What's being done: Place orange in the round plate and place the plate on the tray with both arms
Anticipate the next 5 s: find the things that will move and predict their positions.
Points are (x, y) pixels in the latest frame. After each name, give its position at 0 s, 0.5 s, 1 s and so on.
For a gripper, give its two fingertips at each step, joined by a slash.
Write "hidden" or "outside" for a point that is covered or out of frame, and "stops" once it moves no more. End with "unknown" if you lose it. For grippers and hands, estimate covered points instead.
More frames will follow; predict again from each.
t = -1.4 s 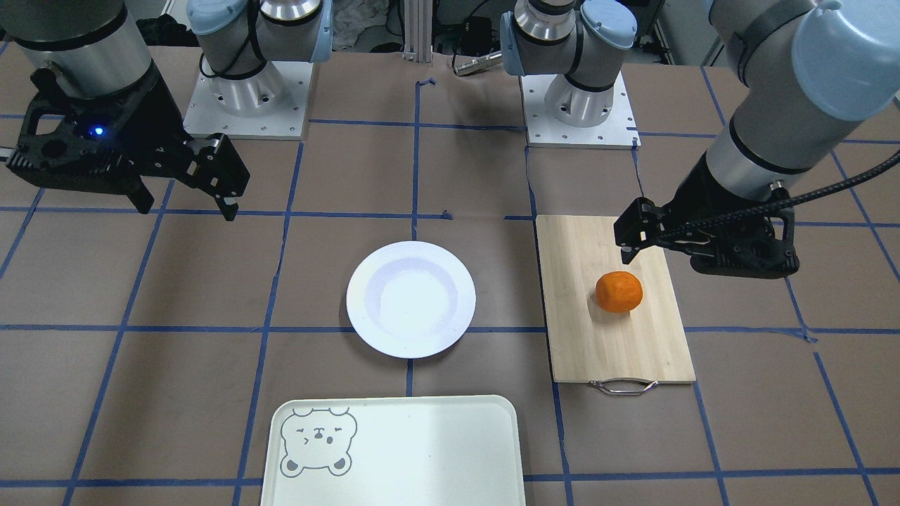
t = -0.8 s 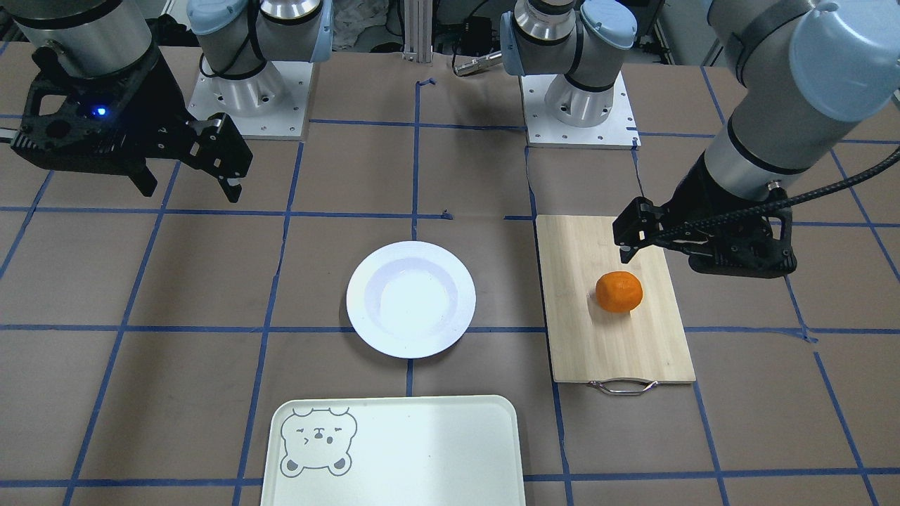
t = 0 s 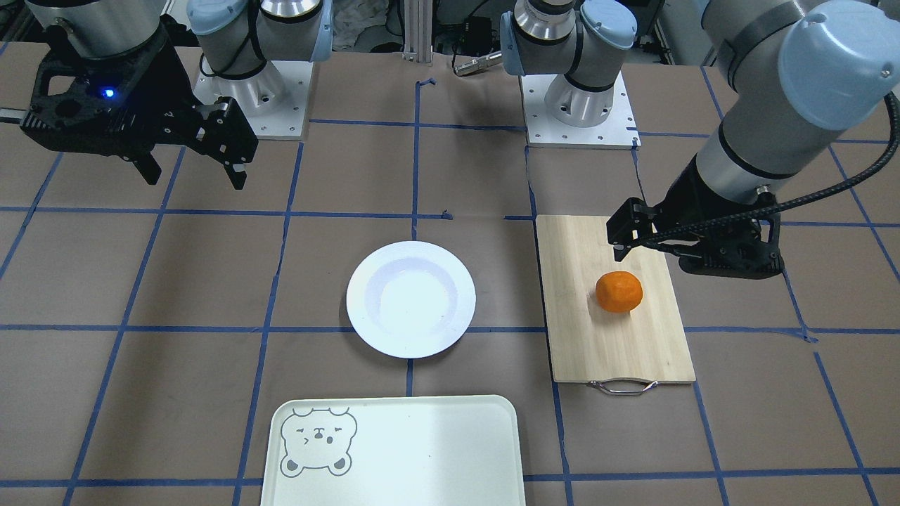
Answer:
orange: (619, 292) (619, 292) (619, 292) (619, 292) (619, 292) (619, 292) (620, 293) (621, 295) (569, 294) (504, 292) (439, 290)
robot's left gripper: (687, 260)/(620, 255) (681, 260)/(615, 254) (682, 260)/(616, 254) (694, 253)/(627, 248) (695, 258)/(635, 257) (673, 276)/(623, 279) (650, 283)/(604, 290) (643, 300)/(607, 307) (640, 310)/(606, 321) (536, 312)/(503, 327) (460, 298)/(426, 311)

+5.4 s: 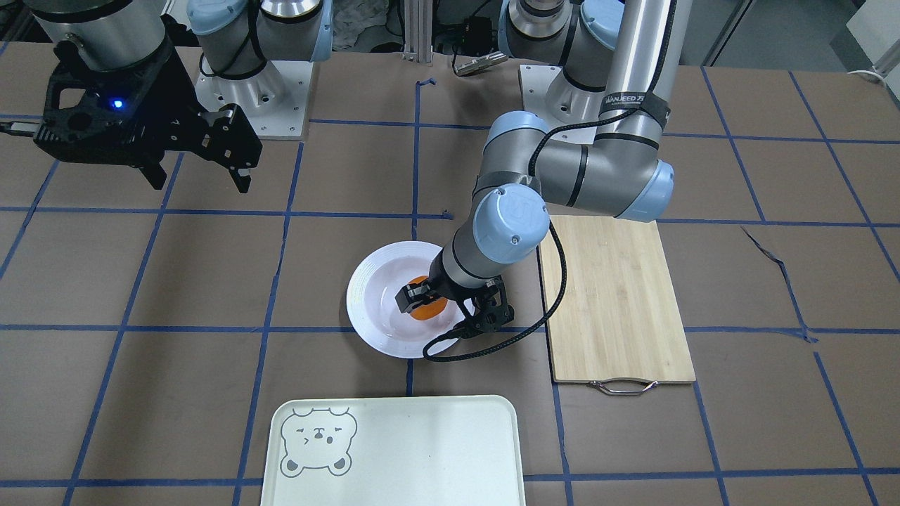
orange: (426, 298) (424, 295) (423, 295) (423, 295) (423, 295) (423, 295) (425, 296) (428, 296) (431, 314) (432, 358) (428, 433)
white round plate: (411, 299) (411, 299) (411, 299) (411, 299) (411, 299) (411, 299) (413, 299) (416, 299) (419, 306) (418, 342) (413, 414)
robot's left gripper: (448, 293)/(412, 307) (484, 298)/(435, 314) (624, 315)/(568, 330) (659, 305)/(601, 321) (663, 295)/(603, 308) stops
robot's right gripper: (242, 187)/(165, 184) (232, 216)/(154, 212) (262, 258)/(193, 256) (342, 280)/(292, 286) (376, 284)/(336, 294) (385, 290)/(346, 298) (389, 296)/(353, 304) (393, 297)/(365, 304) (382, 304)/(379, 305) (383, 319)/(380, 319) (372, 403)/(369, 403)

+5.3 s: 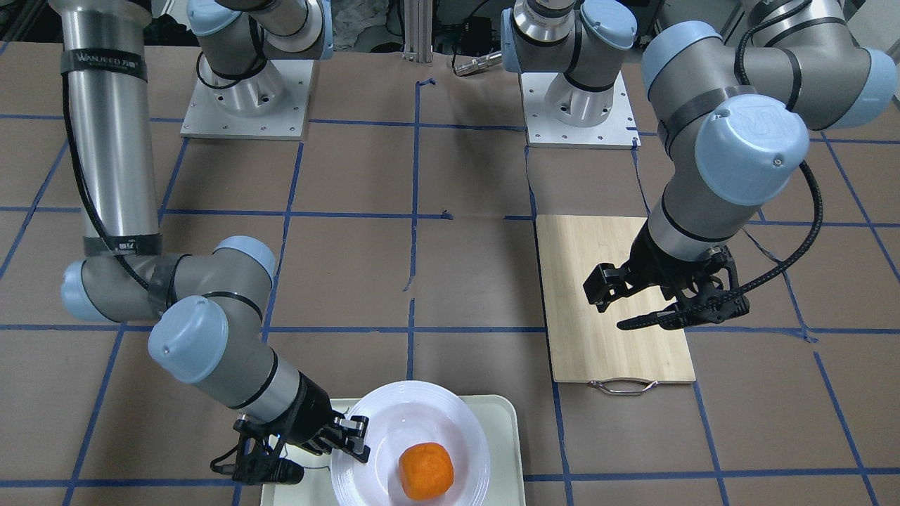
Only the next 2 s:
orange: (426, 471) (422, 495) stops
white round plate: (411, 451) (408, 468) stops
robot's right gripper: (367, 453)/(363, 453) (362, 477)/(357, 477) (350, 489)/(304, 489) (295, 447)/(227, 446) (268, 285)/(188, 282)

